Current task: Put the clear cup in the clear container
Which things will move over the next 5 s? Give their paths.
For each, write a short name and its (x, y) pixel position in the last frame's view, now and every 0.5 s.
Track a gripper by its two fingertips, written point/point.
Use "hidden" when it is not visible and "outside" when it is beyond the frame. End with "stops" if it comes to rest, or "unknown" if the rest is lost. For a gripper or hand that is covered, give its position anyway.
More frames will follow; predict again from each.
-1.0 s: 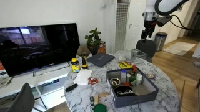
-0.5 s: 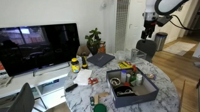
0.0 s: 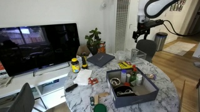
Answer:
clear plastic cup: (121, 55) (121, 55) (121, 55) (120, 55) (120, 55) (119, 55) (119, 52) (123, 42) (136, 39) (142, 47) (143, 49)
gripper: (145, 40)/(136, 43) (139, 46)/(130, 48) (136, 49)/(127, 49) (130, 54)/(123, 52) (125, 55)/(121, 52) (124, 54)/(123, 53) (123, 52)/(122, 52) (125, 40)/(125, 40) (144, 34)/(143, 34) (147, 44)/(146, 44) (148, 45)/(147, 45)

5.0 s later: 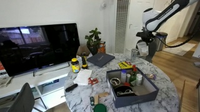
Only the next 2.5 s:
clear plastic cup: (143, 49) (139, 48) (138, 48) (138, 50) (138, 51) (138, 52)
gripper: (148, 45)/(147, 45) (144, 43)/(143, 43) (142, 44)/(141, 44) (142, 46)/(142, 46) (142, 48)/(142, 48) (142, 50)/(141, 49)

